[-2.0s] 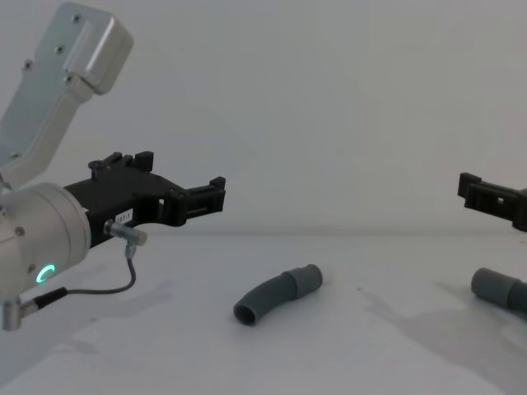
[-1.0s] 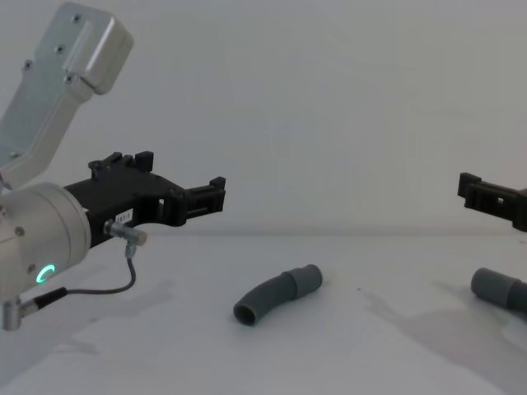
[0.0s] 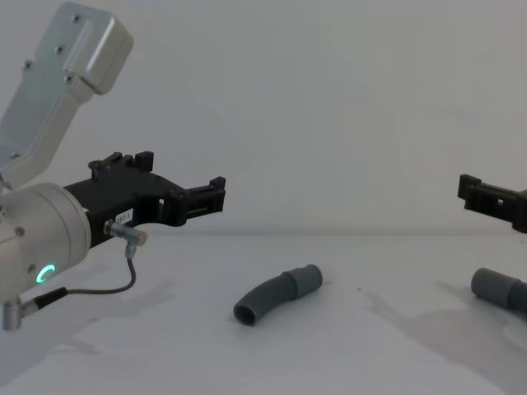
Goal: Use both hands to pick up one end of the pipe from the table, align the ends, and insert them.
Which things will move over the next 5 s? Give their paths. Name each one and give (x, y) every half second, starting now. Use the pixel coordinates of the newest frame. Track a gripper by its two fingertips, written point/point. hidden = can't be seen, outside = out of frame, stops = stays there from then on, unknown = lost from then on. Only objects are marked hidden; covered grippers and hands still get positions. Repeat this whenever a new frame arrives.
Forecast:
left gripper: (218, 194)/(145, 165) (234, 210)/(165, 178) (255, 230)/(195, 196) (271, 239)/(216, 207) (287, 251)/(234, 221) (291, 257)/(238, 228) (296, 269)/(244, 241) (305, 274)/(256, 250) (314, 278)/(268, 256) (322, 282)/(278, 261) (324, 286)/(281, 265)
right gripper: (466, 191)/(525, 166) (470, 231)/(525, 204) (484, 256)/(525, 226) (497, 245)/(525, 218) (504, 250)/(525, 225) stops

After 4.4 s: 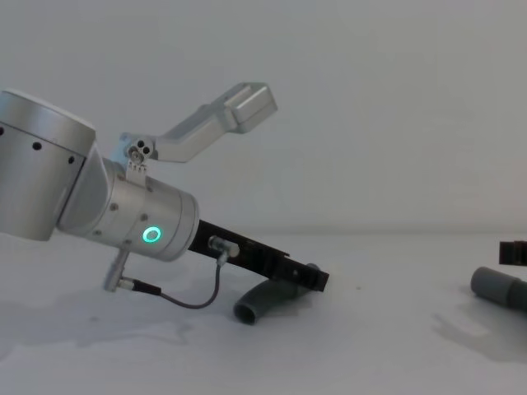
left gripper: (321, 281)/(278, 260) (323, 286)/(280, 264) (326, 290)/(283, 268) (324, 292)/(287, 272) (318, 291)/(292, 275) (313, 290)/(296, 277) stops
right gripper: (506, 253)/(525, 227) (506, 253)/(525, 227) (506, 253)/(525, 227) (506, 253)/(525, 227) (506, 253)/(525, 227) (505, 254)/(525, 229) (504, 263)/(525, 237) (505, 275)/(525, 248) (507, 287)/(525, 260) (503, 295)/(525, 267) (495, 300)/(525, 272)

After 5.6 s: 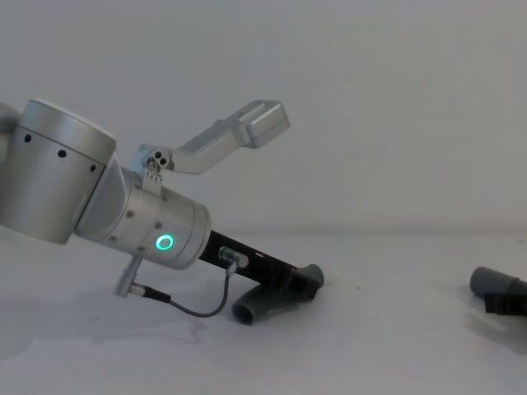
gray hose with white connector: (281, 291) (281, 291) (281, 291) (281, 291) (281, 291) (285, 290) (296, 279) (315, 258) (326, 246) (334, 252) (342, 260)
gray hose with open cuff: (503, 290) (497, 292) (496, 290) (496, 290) (496, 290) (496, 290) (495, 276) (495, 247) (497, 234) (497, 248) (498, 265)
left gripper: (313, 290)/(296, 277) (313, 290)/(296, 277) (313, 290)/(296, 277) (313, 290)/(296, 277) (314, 289)/(297, 277) (317, 289)/(300, 276) (328, 278)/(312, 266) (346, 259)/(331, 246) (357, 251)/(342, 237) (365, 262)/(353, 242) (373, 274)/(363, 250)
right gripper: (491, 304)/(525, 276) (501, 303)/(525, 288) (508, 301)/(524, 290) (508, 301)/(524, 290) (508, 301)/(524, 290) (508, 301)/(524, 290) (509, 287)/(525, 275) (517, 261)/(525, 247) (525, 250)/(525, 235) outside outside

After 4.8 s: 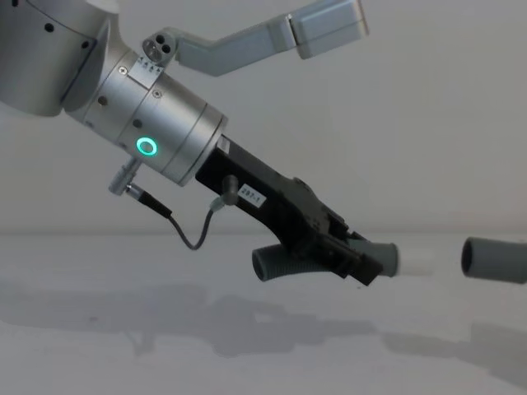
gray hose with white connector: (340, 258) (344, 263) (349, 266) (354, 261) (356, 258) (357, 257) (357, 257) (357, 257) (358, 258) (362, 259) (366, 260)
gray hose with open cuff: (497, 261) (498, 271) (498, 280) (496, 286) (495, 286) (496, 275) stops
left gripper: (371, 272)/(361, 248) (376, 278)/(366, 253) (380, 281)/(371, 256) (383, 277)/(375, 251) (386, 273)/(378, 247) (386, 272)/(379, 246) (387, 272)/(379, 246) (387, 272)/(379, 246) (388, 273)/(380, 248) (391, 274)/(383, 248) (395, 275)/(386, 249)

